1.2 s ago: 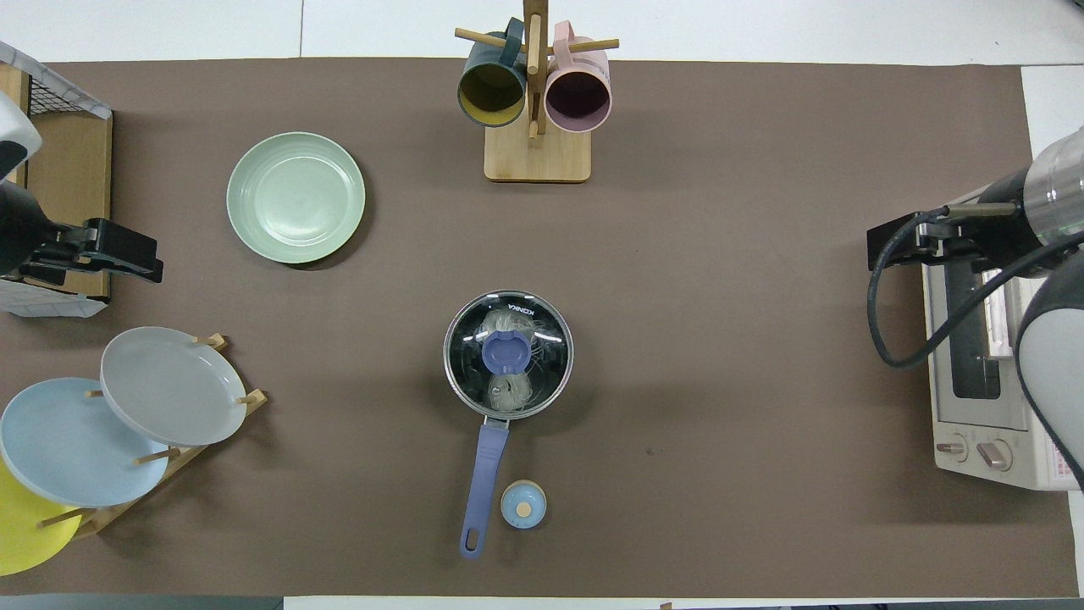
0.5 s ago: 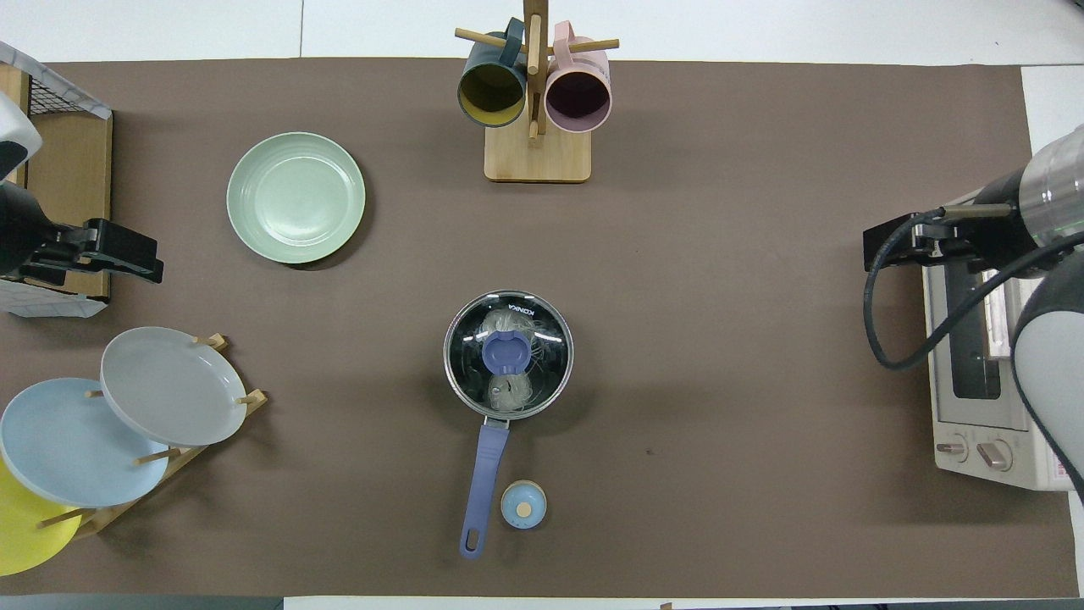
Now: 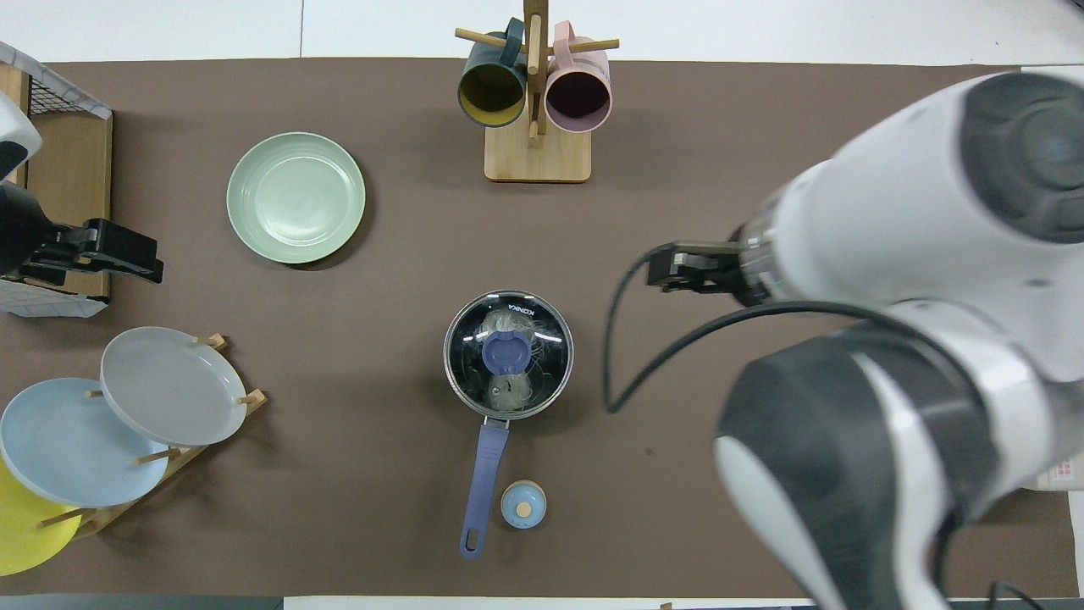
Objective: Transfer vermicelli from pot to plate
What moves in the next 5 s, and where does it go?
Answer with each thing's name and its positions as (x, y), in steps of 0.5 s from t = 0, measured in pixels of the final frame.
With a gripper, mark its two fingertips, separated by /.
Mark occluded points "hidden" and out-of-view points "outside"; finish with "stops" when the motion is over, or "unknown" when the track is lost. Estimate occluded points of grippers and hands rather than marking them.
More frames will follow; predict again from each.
glass lid with blue knob: (508, 352) (508, 352) hidden (508, 352) (508, 352) (509, 352) (525, 349) (580, 312) (698, 252) (758, 262) (749, 282)
robot's left gripper: (150, 269)/(58, 273) (150, 269)/(58, 273) (150, 269)/(58, 273) (150, 269)/(58, 273) (150, 269)/(58, 273) (152, 268)/(59, 271) (154, 257)/(62, 260) (178, 251)/(86, 251) (423, 298)/(341, 298) (522, 344)/(456, 343) (539, 352)/(478, 351)
robot's right gripper: (760, 292)/(671, 283) (552, 333)/(479, 324) (540, 349)/(471, 343) (543, 362)/(477, 358) (537, 361)/(481, 357) (534, 361)/(486, 359) (531, 359)/(489, 357) (590, 308)/(545, 308) (761, 238)/(717, 239) (775, 262)/(737, 262) (772, 288)/(737, 285)

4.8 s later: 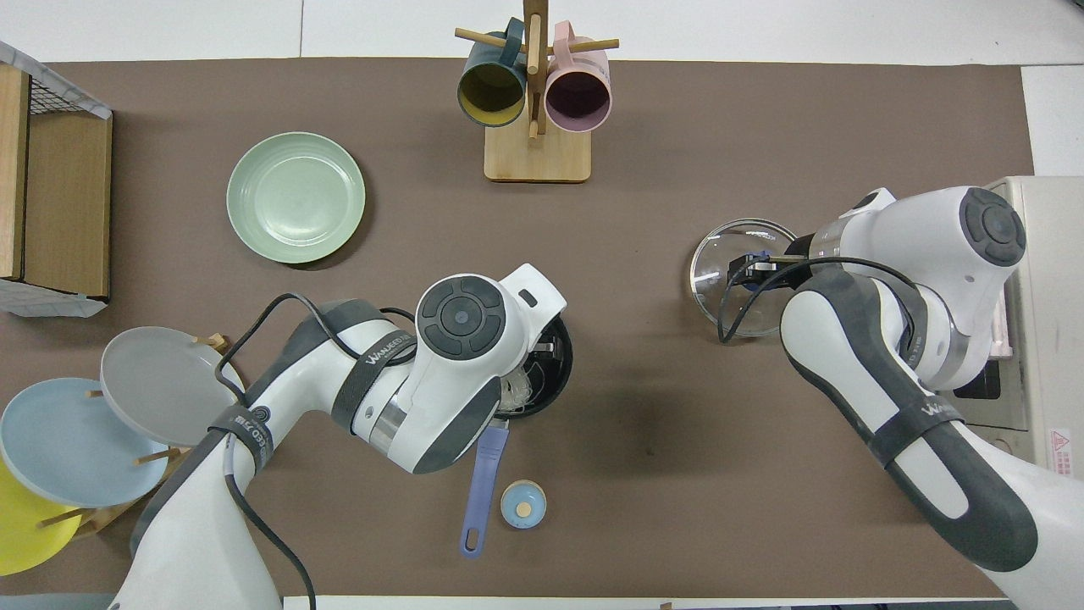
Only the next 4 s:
white vermicelli bundle: (510, 356) (509, 355) (477, 338) (418, 298) (281, 196) (297, 198) stops
robot's left gripper: (536, 349)/(474, 348) (526, 352)/(493, 352) (500, 335)/(485, 335) (328, 232)/(312, 233) (276, 180)/(264, 181) (295, 188)/(282, 188) (262, 170)/(195, 169) (185, 237)/(95, 235) (195, 272)/(106, 274)
robot's right gripper: (769, 279)/(734, 277) (782, 291)/(738, 288) (815, 270)/(754, 272) (897, 256)/(818, 259) (955, 273)/(863, 274) (981, 282)/(885, 284) (993, 291)/(894, 293) (1025, 289)/(926, 289) (1013, 288)/(914, 290)

